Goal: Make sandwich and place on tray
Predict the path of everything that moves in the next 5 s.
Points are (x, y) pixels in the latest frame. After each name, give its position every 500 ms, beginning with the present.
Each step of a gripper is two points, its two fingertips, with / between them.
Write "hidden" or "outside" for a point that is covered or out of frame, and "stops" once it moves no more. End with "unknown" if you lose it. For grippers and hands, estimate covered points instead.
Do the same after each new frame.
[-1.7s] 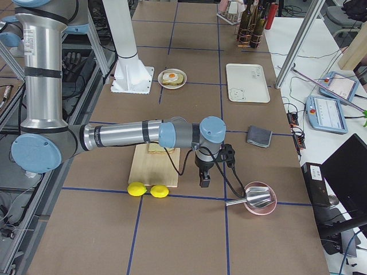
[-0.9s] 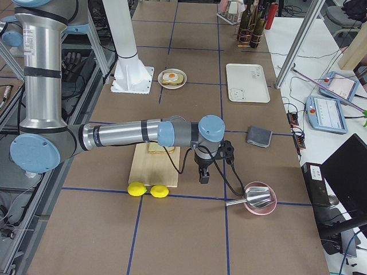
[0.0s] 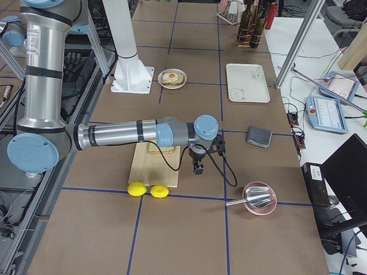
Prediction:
plain bread slice: (161, 147) (161, 147) (161, 147) (161, 147) (161, 147) (161, 144) (161, 142) (162, 136) (165, 112) (169, 89) (171, 72)
robot's right gripper: (191, 152)/(195, 170) (180, 143)/(180, 158) (169, 140)/(167, 154) (165, 142)/(163, 155) (163, 145)/(161, 156) (162, 149)/(161, 154) (160, 150)/(160, 151) (160, 139)/(160, 139) (172, 109)/(172, 110) (176, 80)/(176, 81) (173, 75)/(173, 76)

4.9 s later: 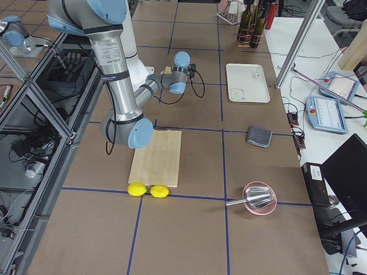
robot's left gripper: outside outside outside outside outside outside/(210, 1) (205, 19)/(203, 21) (187, 43)/(188, 44) (176, 60)/(178, 63) (175, 66)/(176, 68) (172, 68)/(173, 70)
robot's right gripper: (174, 75)/(174, 76) (172, 76)/(172, 77) (172, 76)/(172, 77) (172, 77)/(172, 77) (173, 75)/(172, 80) (174, 72)/(172, 82) (179, 74)/(177, 85) (185, 87)/(182, 100) (190, 93)/(186, 107) stops

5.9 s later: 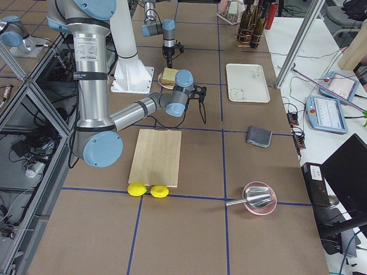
plain bread slice: (170, 75) (170, 76) (182, 74) (195, 73) (209, 72) (231, 74) (241, 77) (244, 78) stops
white plate with egg toast: (172, 78) (172, 79) (182, 78) (195, 76) (207, 75) (229, 77) (239, 80) (242, 81) stops
robot's left gripper: (170, 71)/(170, 72) (170, 72)/(170, 72) (170, 72)/(170, 72) (180, 69)/(180, 69) (198, 69)/(198, 69) (219, 71)/(219, 71) (228, 75)/(229, 75) (230, 77)/(230, 77) (229, 78)/(230, 78) (232, 74)/(234, 74) (228, 65)/(229, 65)

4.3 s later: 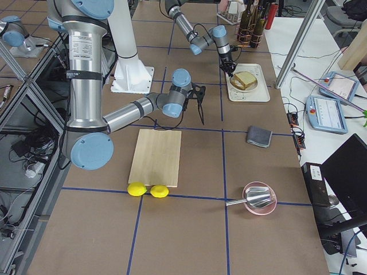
robot's left gripper: (231, 76)/(233, 76) (232, 70)/(234, 70) (219, 55)/(220, 56) (212, 32)/(213, 35) (212, 4)/(210, 9) outside outside outside outside outside outside
robot's right gripper: (190, 93)/(185, 107) (190, 93)/(186, 107) (193, 96)/(189, 111) (200, 116)/(198, 132) (203, 139)/(203, 156) (200, 148)/(200, 167) (198, 148)/(199, 167) (197, 148)/(198, 168) (193, 152)/(194, 171) (192, 158)/(192, 177) (197, 161)/(199, 180)

